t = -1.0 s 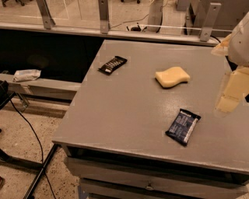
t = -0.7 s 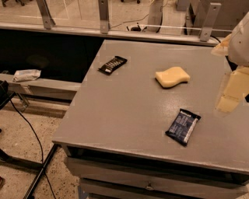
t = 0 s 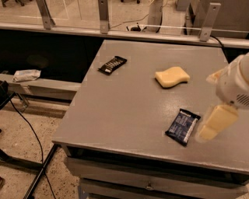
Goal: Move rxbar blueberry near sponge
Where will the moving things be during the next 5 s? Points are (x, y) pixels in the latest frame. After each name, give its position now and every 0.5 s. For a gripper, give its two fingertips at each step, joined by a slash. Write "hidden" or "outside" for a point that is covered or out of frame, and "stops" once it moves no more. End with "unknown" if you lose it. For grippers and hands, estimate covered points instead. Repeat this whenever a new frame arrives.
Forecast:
blue rxbar blueberry: (183, 127) (183, 127) (183, 127) (182, 128) (180, 130) (186, 124) (200, 103) (192, 86) (181, 82) (183, 86) (187, 88)
robot gripper with yellow fingers: (199, 140)/(207, 79) (185, 148)/(197, 95) (178, 150)/(186, 108) (176, 148)/(185, 114) (176, 143)/(183, 116) (182, 137)/(188, 110) (195, 116)/(202, 92) (187, 98)/(195, 79) (174, 92)/(181, 78) (174, 92)/(180, 78) (173, 92)/(180, 73)

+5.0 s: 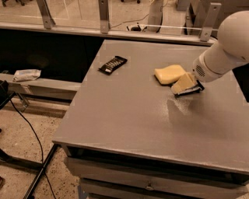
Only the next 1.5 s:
robot gripper with yellow fingers: (173, 92)/(180, 73) (182, 84)/(189, 69) (191, 77)/(197, 65) (197, 72)/(203, 62)

